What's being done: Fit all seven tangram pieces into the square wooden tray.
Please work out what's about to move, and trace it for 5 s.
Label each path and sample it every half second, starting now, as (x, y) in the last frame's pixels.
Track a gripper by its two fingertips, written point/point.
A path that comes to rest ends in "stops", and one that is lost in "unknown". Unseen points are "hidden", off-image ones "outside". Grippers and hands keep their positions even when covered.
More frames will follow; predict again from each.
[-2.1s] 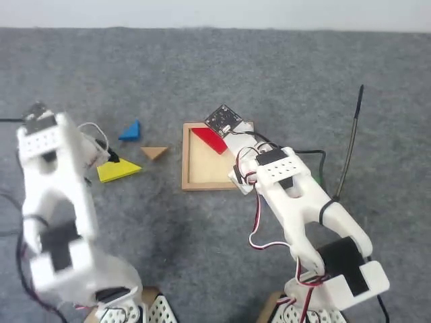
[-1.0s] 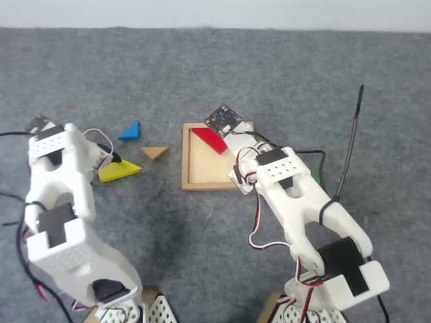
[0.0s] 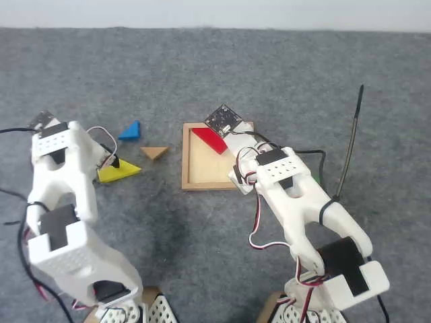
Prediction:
yellow large triangle: (116, 170) (116, 172) (114, 174) (109, 177) (106, 178) (106, 174) (113, 168) (119, 162) (134, 157) stops
left gripper: (96, 181)/(119, 166) (99, 185)/(126, 165) (97, 188)/(125, 165) (91, 191)/(117, 166) (88, 189)/(114, 167) (89, 181)/(111, 165) (96, 170)/(110, 164) (102, 162)/(114, 156) (121, 147)/(130, 143) stops

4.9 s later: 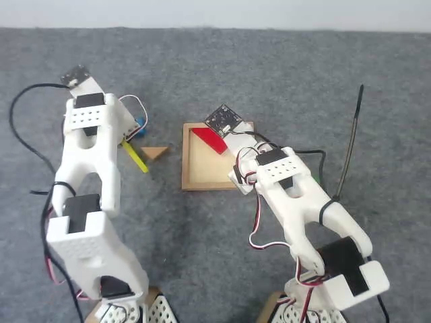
yellow large triangle: (133, 155) (133, 154) (136, 162) (163, 154) (184, 154) (192, 151) (199, 152) (205, 151) (205, 151) (205, 152) (201, 154)
left gripper: (121, 146)/(129, 141) (121, 145)/(129, 140) (124, 153)/(133, 148) (155, 146)/(165, 143) (179, 142)/(189, 141) (188, 139)/(199, 138) (193, 152)/(215, 157) (179, 145)/(212, 149) (117, 130)/(144, 125) (100, 111)/(109, 107) (95, 113)/(102, 108)
right gripper: (253, 180)/(260, 174) (253, 180)/(260, 174) (253, 180)/(260, 174) (283, 164)/(292, 161) (298, 158)/(307, 157) (300, 156)/(309, 155) (300, 156)/(308, 155) (292, 160)/(300, 158) (254, 168)/(261, 163) (230, 153)/(237, 147) (219, 155)/(226, 149)

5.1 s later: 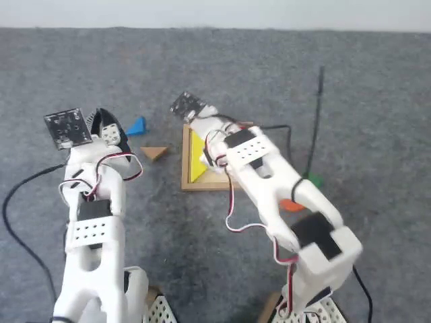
yellow large triangle: (201, 154) (200, 155) (199, 154) (198, 153) (198, 153) (196, 157) (188, 175) (181, 193) (176, 203) stops
red large triangle: (220, 137) (220, 137) (220, 137) (220, 137) (220, 137) (218, 140) (208, 155) (198, 170) (193, 179) stops
square wooden tray: (220, 156) (220, 156) (219, 156) (218, 156) (218, 156) (217, 159) (210, 175) (202, 191) (199, 201) stops
left gripper: (94, 113)/(100, 108) (96, 116)/(103, 112) (96, 115)/(102, 111) (96, 115)/(102, 111) (96, 116)/(103, 111) (95, 118)/(102, 114) (89, 127)/(96, 123) (83, 135)/(91, 132) (81, 154)/(90, 151) (93, 192)/(101, 190) (94, 192)/(102, 190)
right gripper: (217, 155)/(224, 149) (211, 156)/(217, 149) (205, 167)/(211, 160) (214, 166)/(220, 159) (242, 159)/(249, 153) (246, 157)/(254, 153) (238, 167)/(246, 163) (230, 176)/(239, 173) (230, 178)/(239, 175) (250, 175)/(261, 170) (263, 198)/(277, 188)

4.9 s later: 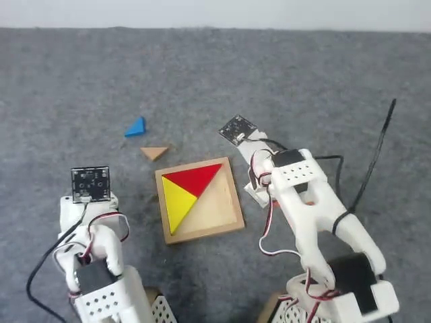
purple medium triangle: hidden hidden hidden hidden (228, 202) (225, 204) (226, 203) (227, 203) (222, 211) (222, 214) (223, 215)
orange parallelogram: (296, 203) hidden hidden (304, 219) stops
right gripper: (263, 196)/(277, 186) (263, 202)/(278, 192) (267, 200)/(281, 192) (262, 189)/(271, 184) (221, 192)/(230, 188) (218, 194)/(228, 191) (224, 191)/(237, 187) (237, 190)/(248, 185) (231, 207)/(239, 202) (221, 210)/(228, 205) (214, 208)/(221, 202)

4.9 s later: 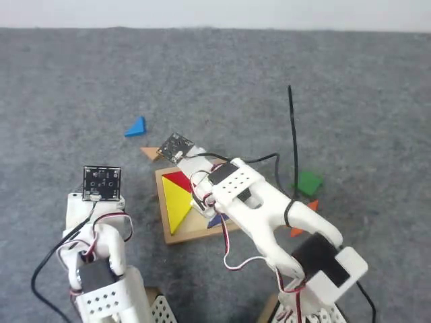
left gripper: (100, 191)/(108, 190) (100, 191)/(108, 190) (100, 191)/(108, 190) (100, 191)/(108, 190) (100, 191)/(108, 190) (100, 191)/(108, 190) (100, 191)/(108, 190) (100, 191)/(108, 190) (98, 190)/(107, 190) (114, 164)/(126, 169) (137, 149)/(145, 165)
right gripper: (213, 209)/(220, 203) (217, 203)/(225, 197) (217, 197)/(225, 191) (216, 192)/(224, 186) (293, 168)/(302, 165) (361, 154)/(371, 154) (407, 146)/(415, 147) (371, 145)/(379, 145) (309, 167)/(319, 166) (313, 174)/(323, 172) (313, 174)/(323, 172)

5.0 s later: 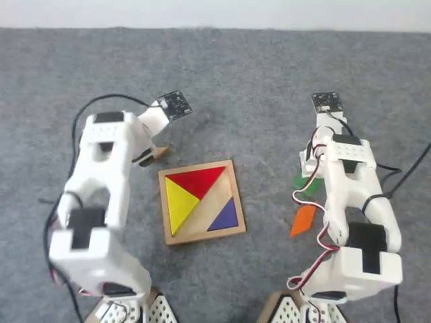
tan small triangle: (154, 153) (156, 150) (155, 147) (152, 146) (166, 179) hidden hidden hidden (189, 219) hidden hidden
left gripper: (137, 149)/(145, 165) (143, 141)/(154, 157) (145, 141)/(151, 154) (143, 141)/(147, 154) (157, 177)/(159, 190) (178, 209)/(178, 223) (186, 216)/(188, 231) (184, 214)/(188, 228) (183, 214)/(189, 224) (183, 216)/(191, 226) (185, 219)/(193, 230)

